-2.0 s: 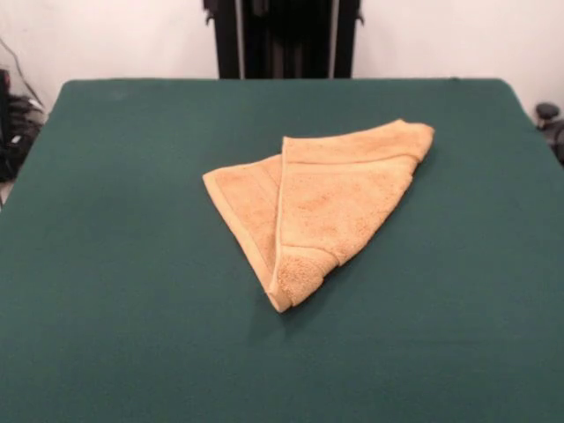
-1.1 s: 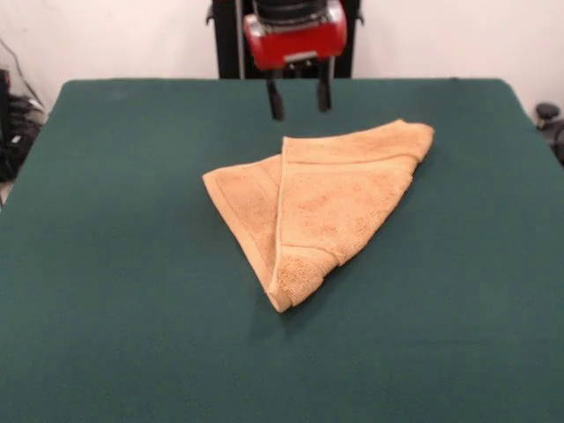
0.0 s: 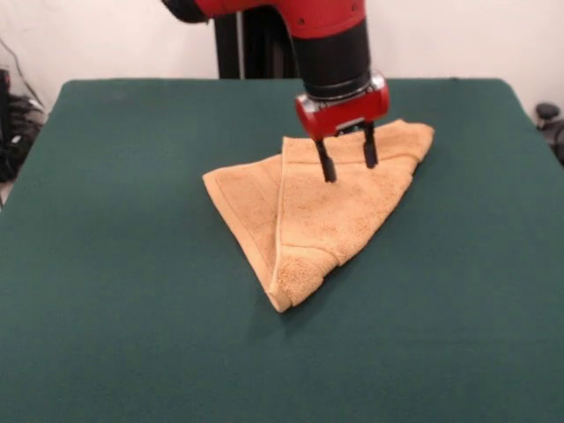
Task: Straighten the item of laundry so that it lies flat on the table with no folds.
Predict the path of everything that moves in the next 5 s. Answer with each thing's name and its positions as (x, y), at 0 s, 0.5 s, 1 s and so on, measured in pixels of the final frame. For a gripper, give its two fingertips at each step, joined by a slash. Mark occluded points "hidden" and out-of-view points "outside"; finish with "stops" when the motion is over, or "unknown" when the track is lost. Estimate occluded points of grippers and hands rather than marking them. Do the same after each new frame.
gripper: (371, 167)/(341, 177) (368, 170)/(337, 182) (317, 163)/(285, 174) (294, 185)/(260, 197) (335, 214)/(304, 228) (359, 222)/(329, 238) (312, 203)/(277, 219) (206, 168)/(164, 180) (237, 201)/(198, 215) (280, 213)/(246, 229) (292, 215)/(257, 231)

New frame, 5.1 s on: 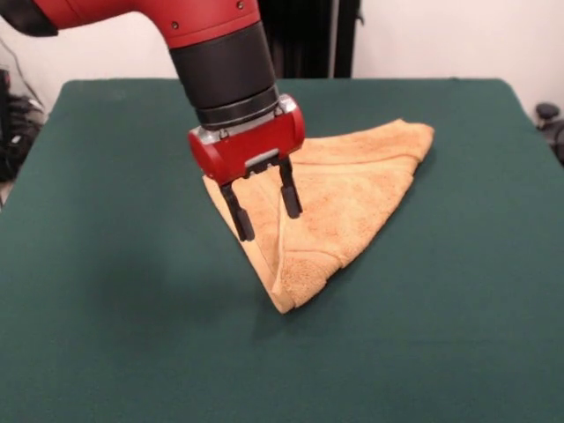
gripper: (292, 215)/(257, 231) (304, 221)/(269, 238) (327, 232)/(292, 250) (314, 163)/(281, 182) (209, 98)/(175, 112) (197, 104)/(164, 118) (232, 100)/(203, 115) (257, 109)/(228, 122) (271, 122)/(244, 134) (284, 127)/(258, 139) (313, 130)/(288, 143)

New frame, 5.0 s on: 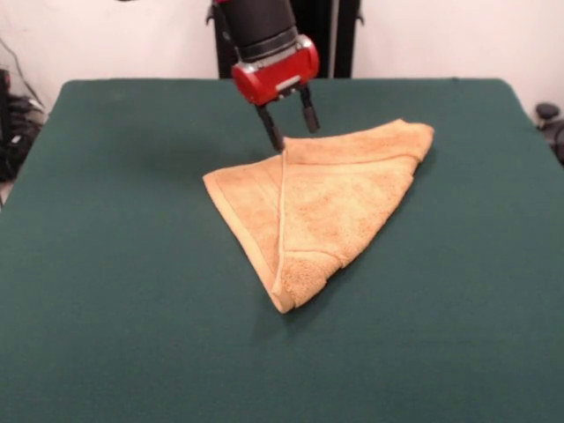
gripper: (313, 130)/(288, 143) (347, 127)/(323, 140) (353, 125)/(329, 138) (332, 127)/(307, 141) (326, 125)/(302, 139) (315, 130)/(290, 143) (289, 139)/(263, 151) (281, 148)/(254, 160) (290, 152)/(264, 164) (307, 153)/(282, 166) (318, 154)/(293, 167)

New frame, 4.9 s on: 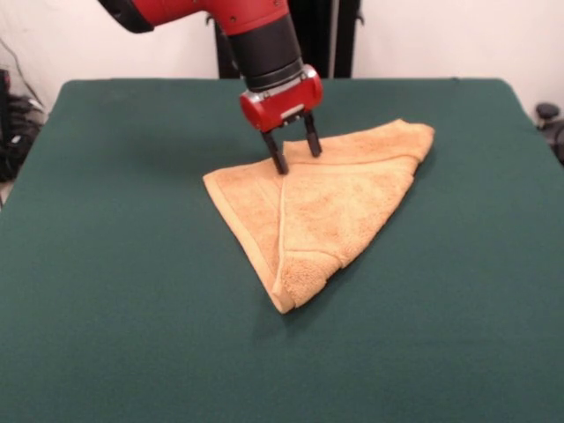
gripper: (318, 154)/(293, 167) (321, 155)/(296, 168) (310, 156)/(285, 168) (292, 156)/(266, 168) (299, 161)/(273, 173) (299, 161)/(274, 173) (301, 163)/(275, 174) (302, 165)/(277, 175) (303, 166)/(278, 176) stops

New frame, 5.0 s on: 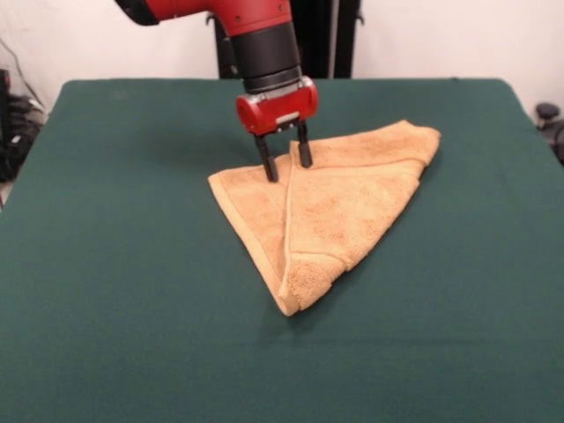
gripper: (307, 165)/(282, 175) (307, 165)/(282, 175) (307, 165)/(281, 175) (308, 165)/(283, 174) (316, 164)/(291, 174) (319, 164)/(294, 174) (318, 164)/(294, 174) (323, 165)/(298, 175) (335, 169)/(310, 179) (337, 167)/(312, 177) (342, 166)/(316, 177)

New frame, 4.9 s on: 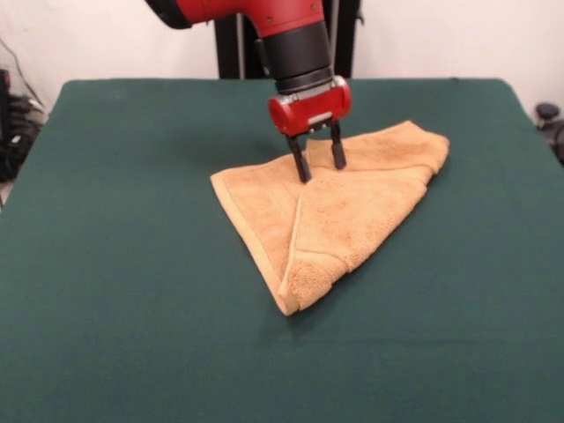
orange towel: (328, 203) (329, 202) (330, 201) (332, 199) (333, 198) (335, 196) (339, 193) (342, 191) stops
gripper: (341, 166)/(315, 176) (346, 166)/(320, 176) (351, 165)/(325, 176) (362, 162)/(336, 173) (369, 159)/(343, 170) (374, 157)/(348, 168) (392, 146)/(366, 158) (402, 135)/(376, 147) (406, 130)/(381, 142) (412, 133)/(387, 146) (414, 135)/(389, 147)

